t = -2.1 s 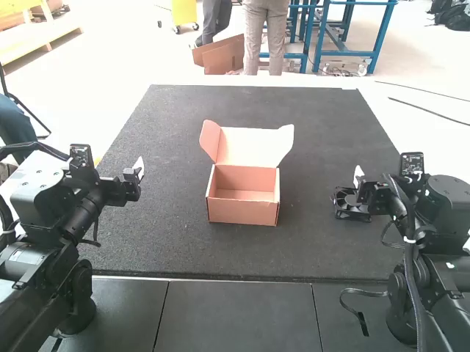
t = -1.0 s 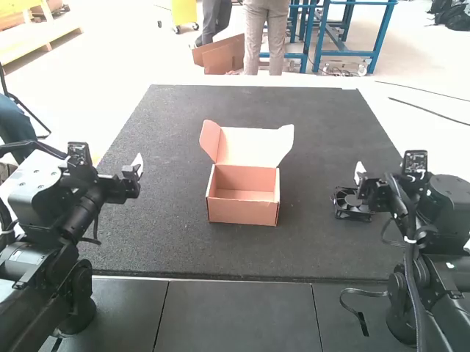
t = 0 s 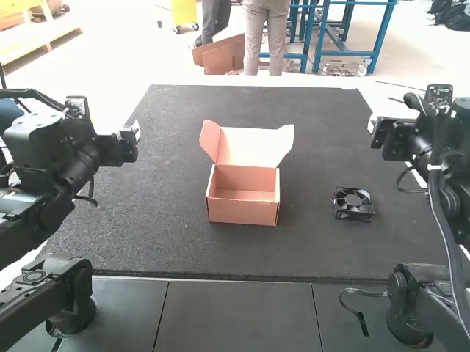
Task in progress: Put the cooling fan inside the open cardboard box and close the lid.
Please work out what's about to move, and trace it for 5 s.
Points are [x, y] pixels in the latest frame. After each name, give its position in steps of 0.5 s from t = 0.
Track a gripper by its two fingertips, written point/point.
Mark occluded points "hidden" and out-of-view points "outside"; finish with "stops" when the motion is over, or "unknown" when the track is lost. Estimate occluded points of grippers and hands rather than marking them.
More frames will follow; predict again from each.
black cooling fan: [353, 204] [353, 204] [353, 204] [353, 204] [353, 204] [353, 204] [353, 204] [353, 176] [353, 148] [309, 148] [258, 163]
robot's left gripper: [95, 127]/[136, 127] [95, 112]/[136, 113] [102, 123]/[142, 124] [104, 128]/[144, 130] [105, 122]/[144, 123] [105, 122]/[144, 123] [104, 124]/[144, 124] [104, 124]/[143, 125] [104, 123]/[144, 124] [107, 127]/[146, 127] [108, 131]/[147, 132]
robot's right gripper: [374, 121]/[417, 121] [363, 128]/[401, 135] [372, 146]/[410, 152] [370, 171]/[406, 173] [367, 191]/[401, 193] [369, 197]/[403, 199] [367, 203]/[399, 206] [373, 205]/[373, 205] [380, 153]/[380, 153] [317, 146]/[317, 146] [278, 164]/[278, 164]

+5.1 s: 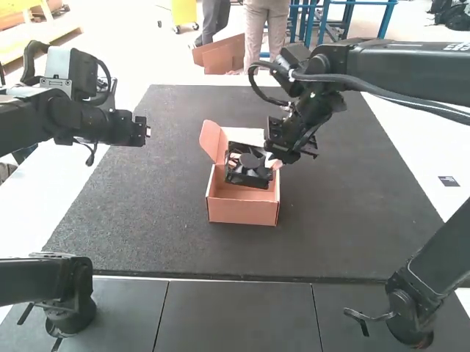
black cooling fan: [248, 166] [245, 171] [246, 181] [247, 190] [246, 197] stops
robot's left gripper: [109, 132]/[147, 133] [109, 133]/[147, 134] [107, 133]/[146, 133] [108, 128]/[146, 128] [130, 130]/[165, 131] [159, 126]/[191, 127] [164, 131]/[194, 132] [170, 130]/[200, 131] [177, 129]/[207, 129] stops
robot's right gripper: [269, 168]/[269, 168] [261, 172]/[261, 172] [265, 177]/[265, 177] [247, 175]/[269, 177] [264, 101]/[295, 106] [285, 126]/[315, 127] [279, 117]/[309, 119] [289, 118]/[318, 122] [284, 123]/[308, 127] [289, 124]/[298, 126] [290, 129]/[292, 129]

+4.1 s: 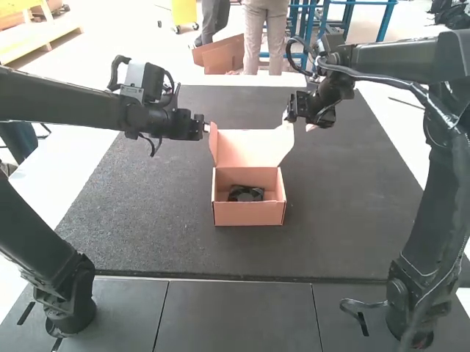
robot's left gripper: [177, 129]/[207, 128] [178, 128]/[207, 127] [178, 127]/[207, 127] [178, 129]/[208, 129] [186, 133]/[215, 134] [185, 141]/[214, 142] [184, 145]/[213, 146] [183, 146]/[213, 147] [186, 153]/[215, 154] [187, 161]/[215, 162] [187, 171]/[214, 172]
robot's right gripper: [285, 124]/[306, 126] [289, 124]/[296, 126] [290, 128]/[291, 128] [289, 128]/[289, 128] [283, 135]/[283, 135] [282, 144]/[282, 144] [278, 155]/[278, 155] [280, 164]/[280, 164] [283, 171]/[283, 171] [283, 181]/[283, 181] [285, 189]/[285, 189]

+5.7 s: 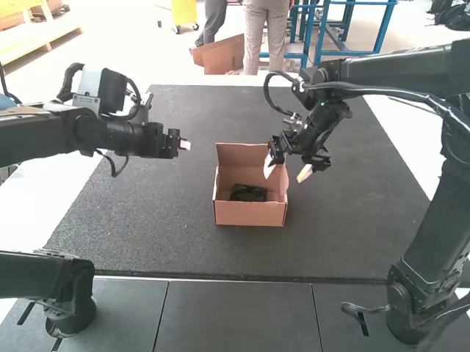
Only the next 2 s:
cardboard box with hinged lid: [250, 185] [250, 184] [250, 183] [250, 190] [250, 195]
robot's left gripper: [157, 145]/[188, 145] [184, 135]/[214, 138] [192, 123]/[223, 127] [208, 142]/[238, 148] [210, 164]/[239, 174]
robot's right gripper: [269, 173]/[298, 176] [302, 105]/[333, 110] [334, 105]/[368, 114] [339, 126]/[375, 134] [340, 130]/[376, 137]

